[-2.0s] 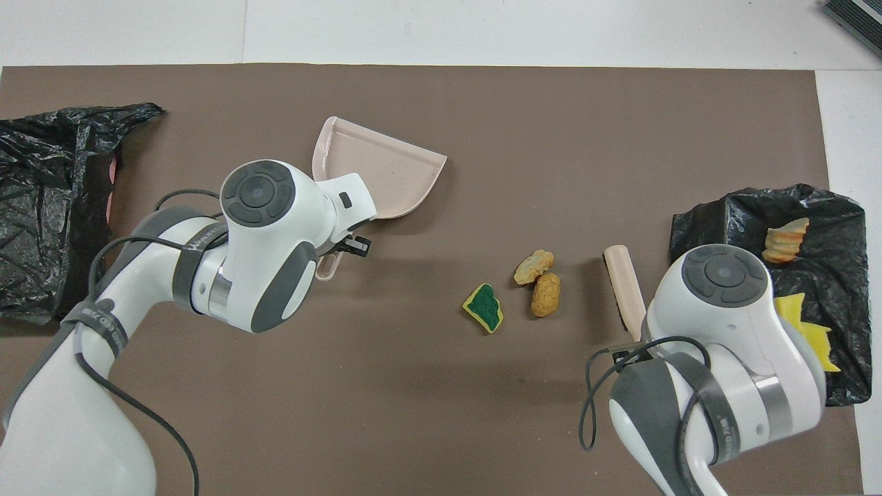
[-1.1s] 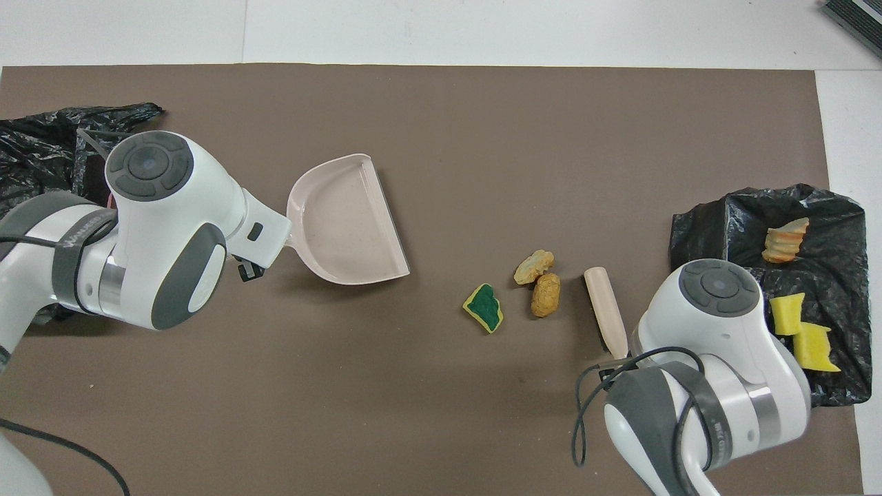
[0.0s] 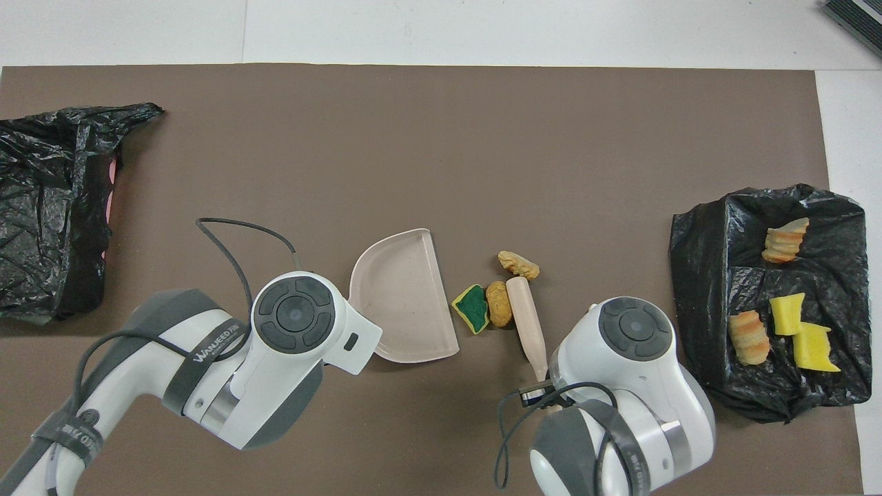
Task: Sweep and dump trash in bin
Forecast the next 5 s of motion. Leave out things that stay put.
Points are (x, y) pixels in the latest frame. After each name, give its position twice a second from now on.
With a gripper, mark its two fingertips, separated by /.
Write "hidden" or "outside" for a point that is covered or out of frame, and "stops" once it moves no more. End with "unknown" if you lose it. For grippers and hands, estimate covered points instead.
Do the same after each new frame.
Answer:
pale pink dustpan: (394, 299) (406, 293) (409, 288) (405, 288) (403, 289) (388, 272) (332, 222) (224, 189) (106, 195) (10, 215) (3, 216)
beige hand brush: (532, 344) (480, 347) (518, 314) (504, 309) (477, 314) (473, 326) (497, 355) (481, 401) (474, 407) stops
green and yellow sponge piece: (471, 307) (412, 313) (406, 310) (405, 314) (400, 317) (380, 303) (322, 253) (213, 223) (110, 227) hidden hidden
golden brown nugget: (499, 303) (439, 312) (438, 307) (435, 307) (427, 306) (405, 289) (353, 241) (246, 212) (128, 223) (5, 244) (5, 245)
pale striped pastry piece: (518, 263) (492, 267) (492, 267) (477, 274) (446, 274) (404, 255) (350, 206) (246, 172) (132, 179) (9, 196) (5, 197)
robot's left gripper: (319, 327)/(315, 310) (336, 317)/(333, 300) (339, 314)/(335, 297) (337, 324)/(331, 308) (336, 330)/(329, 313) (324, 313)/(319, 297) (254, 254)/(248, 237) (126, 216)/(122, 198) outside outside outside
robot's right gripper: (563, 399)/(549, 402) (488, 410)/(474, 411) (556, 373)/(541, 377) (573, 339)/(559, 342) (483, 382)/(469, 385) (492, 377)/(477, 379) (503, 422)/(487, 420) (493, 469)/(477, 469) (486, 474)/(471, 475) (488, 471)/(466, 472) (493, 445)/(438, 447)

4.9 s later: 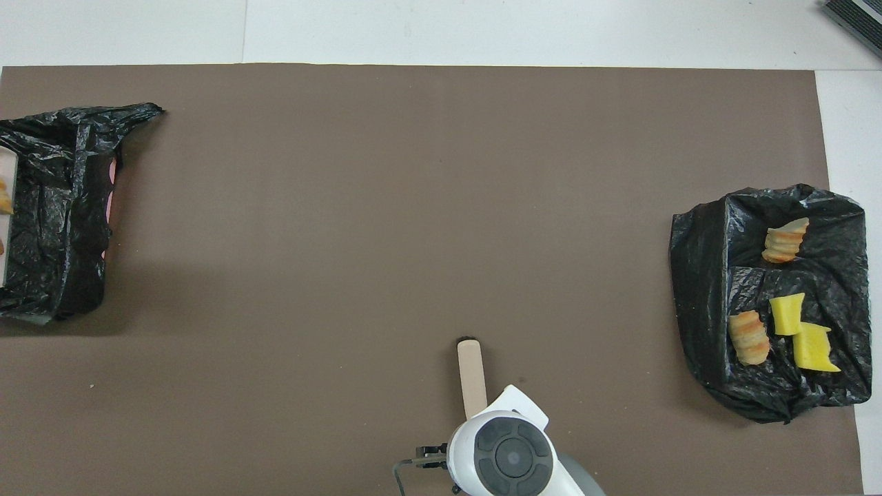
pale pink dustpan: (3, 216) hidden hidden hidden hidden (109, 173) (230, 166) (346, 179) (424, 199) (438, 205) (437, 204)
green and yellow sponge piece: hidden hidden (1, 205) (11, 219) (19, 231) (19, 231) hidden (19, 231) stops
golden brown nugget: (0, 248) (36, 231) (55, 222) (55, 222) (55, 222) (55, 222) hidden (55, 222) stops
pale striped pastry piece: (1, 198) (28, 188) (41, 183) (41, 183) hidden hidden hidden (41, 183) stops
robot's left gripper: outside outside outside outside outside (27, 225)/(13, 208) (191, 236)/(172, 230) (351, 249)/(333, 247) (446, 279)/(429, 280) (445, 254)/(417, 256) (383, 196)/(329, 205)
robot's right gripper: (493, 454)/(438, 457) (528, 368)/(467, 365) (601, 303)/(536, 295) (696, 263)/(629, 256) (803, 253)/(729, 250) (842, 275)/(766, 273) (857, 267)/(779, 268) stops

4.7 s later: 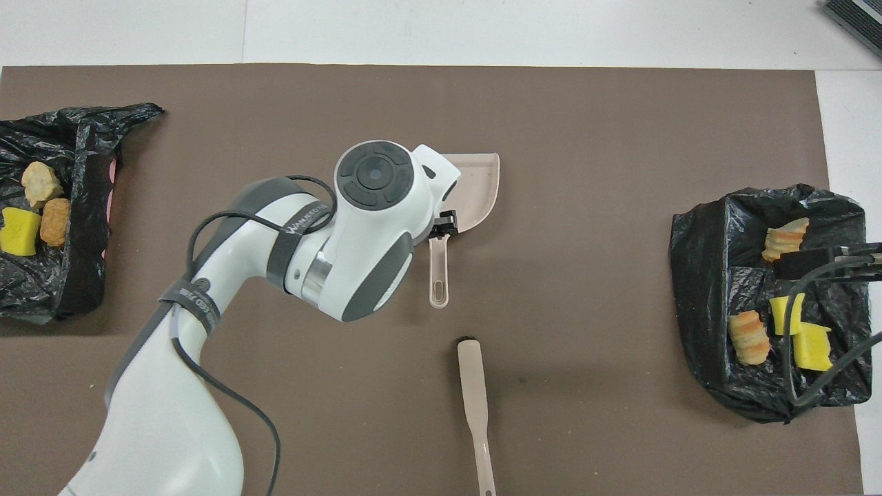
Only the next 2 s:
robot's left gripper: (437, 234)/(392, 240) (334, 179)/(279, 186) (205, 181)/(145, 178) (120, 199)/(51, 194) (111, 220)/(41, 215)

